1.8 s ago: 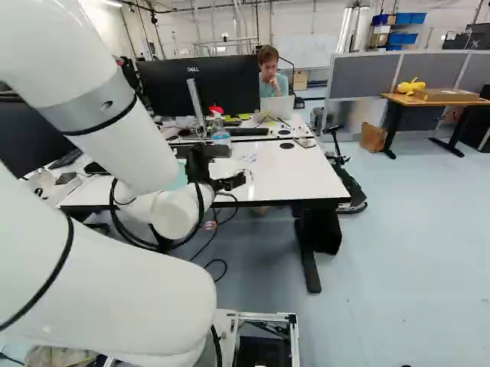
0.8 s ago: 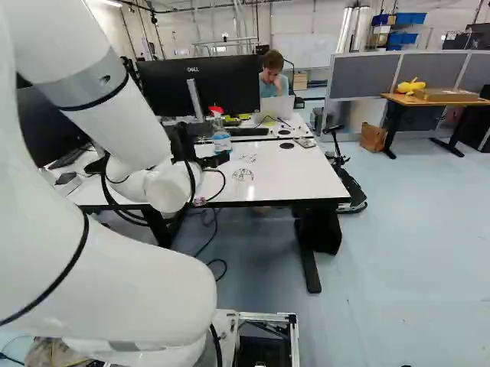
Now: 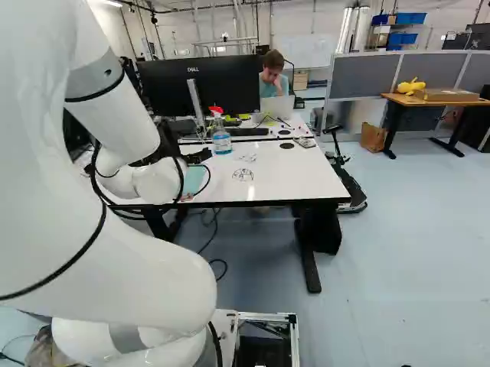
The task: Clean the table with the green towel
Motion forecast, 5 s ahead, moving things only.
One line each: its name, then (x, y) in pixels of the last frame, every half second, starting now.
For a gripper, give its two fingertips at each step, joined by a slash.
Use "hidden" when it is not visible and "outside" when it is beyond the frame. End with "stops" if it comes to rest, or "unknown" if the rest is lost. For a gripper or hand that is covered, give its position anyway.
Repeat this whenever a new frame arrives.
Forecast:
green towel: (180, 180) (180, 180) (180, 180) (180, 180) (180, 180) (180, 180) (178, 179) (177, 178) (178, 175) (184, 173) (195, 172)
robot's right gripper: (173, 156)/(207, 152) (169, 162)/(201, 157) (172, 174)/(203, 170) (172, 176)/(202, 172) (172, 176)/(202, 172) (174, 176)/(201, 173) (186, 176)/(191, 175) (186, 171)/(188, 171) (184, 164)/(187, 164) (190, 162)/(193, 162) (201, 162)/(204, 162)

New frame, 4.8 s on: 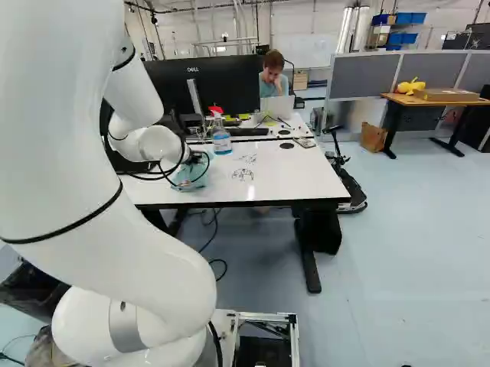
green towel: (191, 172) (201, 171) (214, 171) (224, 170) (229, 170) (230, 173) (230, 176) (230, 180) (230, 182) (236, 184) (240, 180)
robot's right gripper: (197, 162)/(199, 162) (208, 162)/(210, 162) (219, 162)/(221, 162) (231, 162)/(233, 162) (237, 162)/(239, 162) (237, 166)/(239, 166) (237, 169)/(239, 169) (236, 176)/(239, 176) (236, 177)/(239, 178) (244, 180)/(247, 180) (257, 177)/(259, 178)

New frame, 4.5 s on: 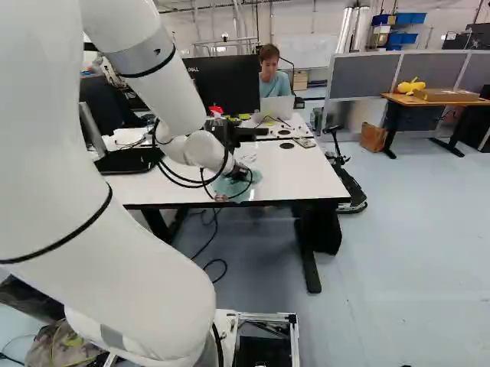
green towel: (236, 184) (240, 180) (243, 176) (245, 173) (240, 175) (234, 176) (233, 181) (239, 183) (243, 179) (245, 174) (239, 172)
robot's right gripper: (244, 180)/(247, 180) (257, 177)/(259, 178) (257, 171)/(259, 172) (249, 167)/(251, 168) (239, 167)/(241, 168) (232, 172)/(235, 172) (235, 176)/(237, 177) (247, 176)/(249, 177) (256, 173)/(258, 174) (250, 169)/(252, 169) (240, 167)/(242, 168)

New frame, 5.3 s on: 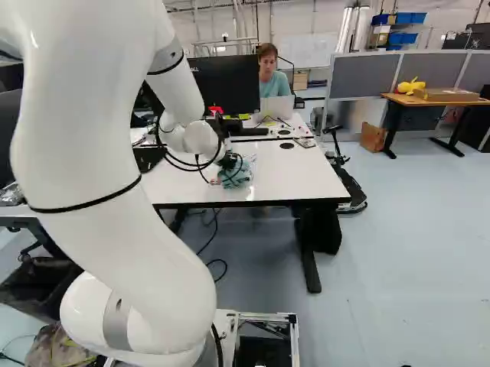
green towel: (235, 173) (227, 174) (223, 173) (218, 173) (216, 174) (216, 176) (216, 176) (221, 171) (229, 169) (235, 168) (236, 168)
robot's right gripper: (233, 169)/(235, 169) (225, 172)/(227, 172) (224, 166)/(226, 166) (217, 165)/(219, 165) (215, 167)/(217, 167) (215, 169)/(217, 170) (215, 169)/(217, 170) (221, 160)/(223, 161) (232, 158)/(234, 159) (238, 155)/(240, 155) (239, 160)/(241, 160)

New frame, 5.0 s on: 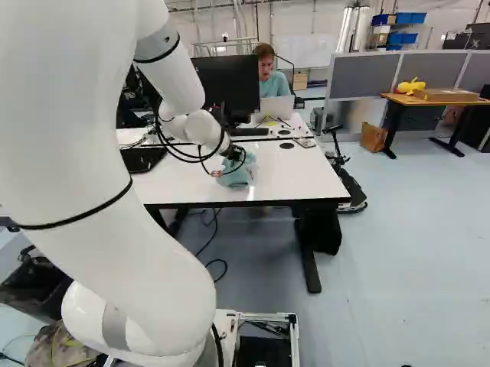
green towel: (236, 168) (237, 172) (237, 173) (237, 173) (242, 174) (241, 177) (237, 182) (234, 179) (232, 175) (237, 172) (241, 175)
robot's right gripper: (239, 160)/(241, 160) (240, 167)/(242, 167) (240, 169)/(242, 169) (240, 171)/(242, 172) (249, 170)/(251, 171) (254, 174)/(256, 175) (246, 179)/(248, 180) (236, 177)/(238, 178) (237, 171)/(239, 172) (245, 169)/(247, 169) (251, 171)/(253, 172)

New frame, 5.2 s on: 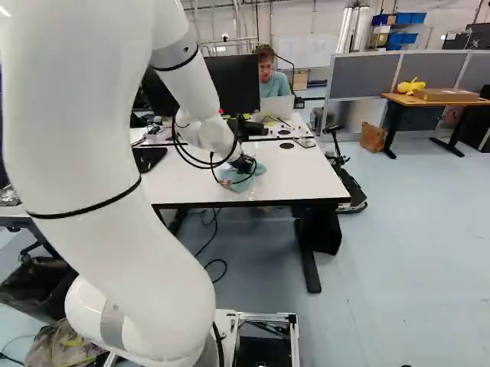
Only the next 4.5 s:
green towel: (241, 177) (234, 181) (234, 177) (233, 174) (236, 172) (232, 171) (224, 168) (217, 169) stops
robot's right gripper: (249, 174)/(251, 174) (241, 178)/(244, 179) (233, 176)/(235, 176) (238, 170)/(240, 171) (245, 169)/(247, 170) (239, 164)/(241, 164) (228, 160)/(230, 160) (216, 162)/(218, 162) stops

